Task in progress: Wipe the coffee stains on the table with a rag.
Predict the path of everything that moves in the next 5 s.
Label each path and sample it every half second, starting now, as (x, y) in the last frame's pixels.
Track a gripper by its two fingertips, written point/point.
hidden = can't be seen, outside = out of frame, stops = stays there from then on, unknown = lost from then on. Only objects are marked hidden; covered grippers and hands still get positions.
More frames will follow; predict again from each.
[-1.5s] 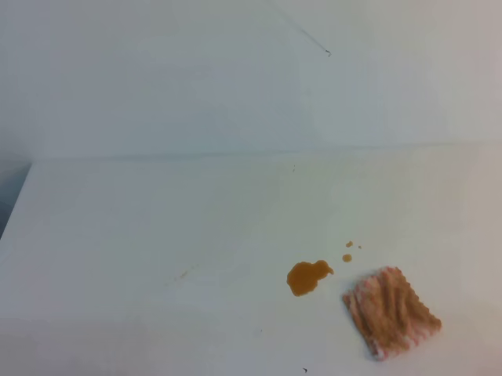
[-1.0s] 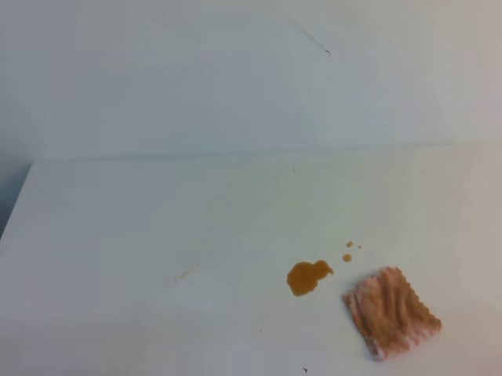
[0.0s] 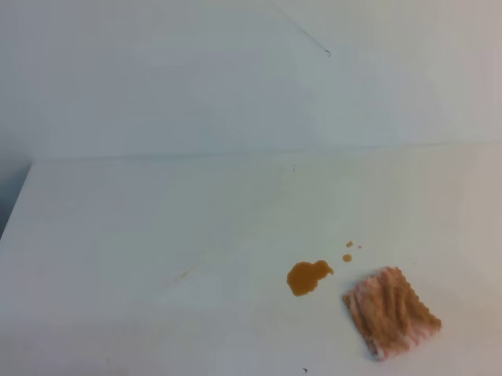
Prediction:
stained pink rag: (391, 313) (391, 313) (391, 313) (391, 313) (391, 313) (384, 304) (379, 268) (357, 254) (285, 302) (367, 273) (323, 290)
robot's right gripper: outside outside outside outside (411, 308)/(430, 286) (363, 322)/(401, 287) (375, 274)/(381, 269) (363, 240)/(367, 237) (289, 303)/(292, 298) (377, 273)/(382, 270) (331, 285)/(336, 282)

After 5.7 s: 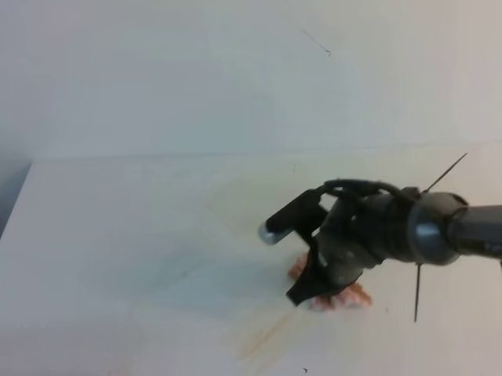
stained pink rag: (329, 283) (340, 279) (262, 331) (335, 267) (344, 277) stops
robot's right gripper: (317, 293)/(322, 290) (327, 286)/(332, 283) (259, 313)/(264, 310) (311, 251)/(349, 243) (415, 168)/(434, 161) outside outside outside outside outside outside

